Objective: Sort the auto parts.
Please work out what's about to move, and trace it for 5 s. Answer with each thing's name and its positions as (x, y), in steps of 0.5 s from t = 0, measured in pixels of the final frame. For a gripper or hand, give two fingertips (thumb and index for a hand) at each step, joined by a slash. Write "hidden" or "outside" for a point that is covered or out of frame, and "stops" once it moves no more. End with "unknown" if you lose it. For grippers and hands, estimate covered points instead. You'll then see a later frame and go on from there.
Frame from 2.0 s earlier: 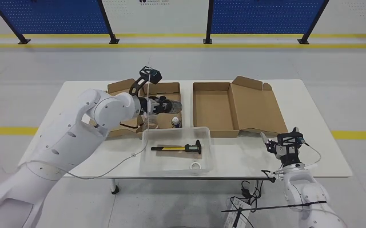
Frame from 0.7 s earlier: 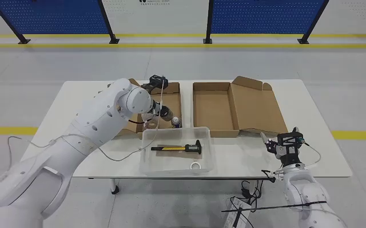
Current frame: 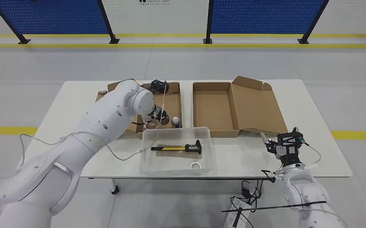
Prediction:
robot's left gripper: (159, 116)/(160, 116) (159, 117)/(159, 117) (159, 119)/(160, 119) (159, 122)/(160, 122) (160, 124)/(160, 125) (154, 118)/(167, 127) (154, 103)/(177, 120) (162, 78)/(188, 97) (127, 73)/(162, 87) (101, 81)/(141, 89) (101, 81)/(141, 89)
robot's right gripper: (257, 134)/(294, 129) (257, 134)/(294, 129) (257, 134)/(294, 129) (257, 134)/(294, 129) (257, 134)/(294, 129) (257, 134)/(294, 129) (257, 134)/(294, 129) (257, 134)/(294, 129) (257, 134)/(294, 129) (257, 134)/(294, 129) (242, 139)/(275, 119)

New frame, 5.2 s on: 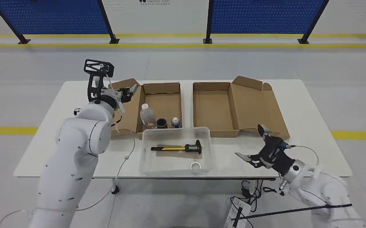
robot's left gripper: (101, 81)/(141, 89) (104, 84)/(143, 93) (102, 91)/(139, 102) (102, 91)/(139, 102) (102, 91)/(139, 102) (102, 91)/(139, 102) (102, 91)/(139, 102) (101, 93)/(139, 103) (87, 95)/(127, 103) stops
robot's right gripper: (233, 157)/(258, 126) (234, 168)/(254, 133) (216, 169)/(228, 131) (205, 170)/(217, 135) (202, 161)/(214, 126) (199, 148)/(212, 116) (199, 147)/(213, 116) (196, 152)/(206, 119) (193, 165)/(199, 132) (195, 166)/(198, 136) (196, 164)/(197, 143)

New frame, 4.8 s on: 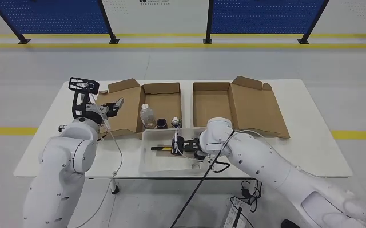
white tape roll: (196, 166) (196, 166) (196, 166) (196, 166) (195, 167) (193, 167) (189, 166) (180, 156) (180, 148) (186, 145) (187, 144)
robot's right gripper: (196, 165)/(198, 137) (194, 167)/(194, 149) (194, 169)/(194, 154) (195, 170)/(196, 155) (194, 171)/(195, 160) (192, 171)/(193, 162) (190, 166)/(190, 165) (180, 153)/(180, 152) (179, 144)/(180, 143) (186, 141)/(186, 141) (186, 142)/(186, 141)

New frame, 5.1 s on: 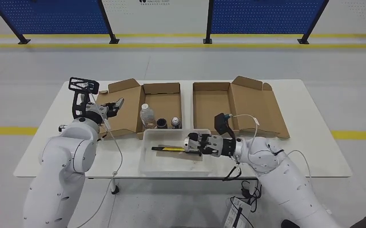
white tape roll: (186, 144) (188, 142) (213, 117) (229, 112) (224, 120) (224, 123) stops
white handheld controller: hidden hidden hidden (349, 125) (340, 132) (338, 134) (339, 133) hidden hidden (363, 177) (360, 181)
human hand: outside outside outside (341, 126)/(355, 113) (332, 135)/(343, 120) (330, 136)/(340, 121) (331, 135)/(341, 120) outside outside (365, 184)/(356, 168) (361, 189)/(350, 172)
robot's right gripper: (185, 142)/(185, 141) (187, 141)/(188, 140) (214, 115)/(215, 114) (231, 110)/(232, 109) (225, 119)/(226, 119) (224, 122)/(225, 120) (221, 126)/(227, 117) (212, 112)/(220, 101) (193, 144)/(197, 129) (191, 154)/(194, 140) (190, 156)/(192, 143)

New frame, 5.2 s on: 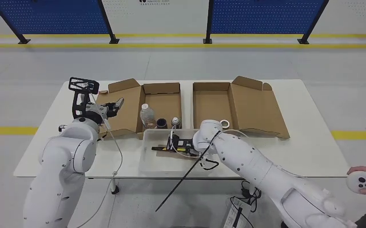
black and yellow caliper: (178, 149) (177, 150) (176, 151) (176, 151) (176, 151) (175, 151) (171, 147) (169, 141) (172, 134) (173, 131) (173, 130)
human hand: (359, 192)/(347, 173) (362, 193)/(352, 176) (365, 195)/(356, 179) (358, 193)/(346, 175) (354, 194)/(343, 176) (361, 194)/(349, 175) outside outside outside outside outside
robot's right gripper: (189, 157)/(191, 143) (186, 160)/(188, 146) (181, 163)/(183, 149) (187, 159)/(189, 146) (187, 160)/(189, 148) (186, 157)/(187, 150) (183, 154)/(184, 147) (180, 150)/(182, 142) (181, 148)/(183, 141) stops

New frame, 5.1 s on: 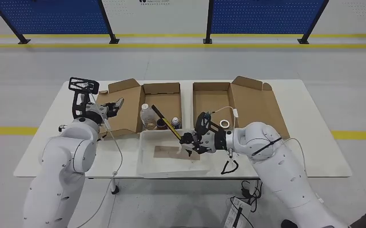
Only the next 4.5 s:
black and yellow caliper: (173, 130) (173, 130) (173, 129) (178, 120) (196, 104) (215, 96) (217, 96) (209, 104) (205, 109) (204, 111)
white handheld controller: hidden hidden hidden hidden hidden (343, 120) (326, 124) (319, 132) (319, 135) (320, 136)
human hand: outside outside outside outside outside (335, 116)/(348, 111) (318, 119)/(332, 115) (310, 129)/(323, 122) (310, 133)/(322, 126) (311, 133)/(323, 127)
robot's right gripper: (182, 147)/(184, 140) (182, 147)/(184, 140) (182, 147)/(184, 139) (183, 141)/(186, 134) (205, 115)/(209, 109) (220, 108)/(225, 104) (219, 109)/(224, 107) (211, 117)/(216, 114) (207, 120)/(212, 118) (206, 122)/(214, 118)

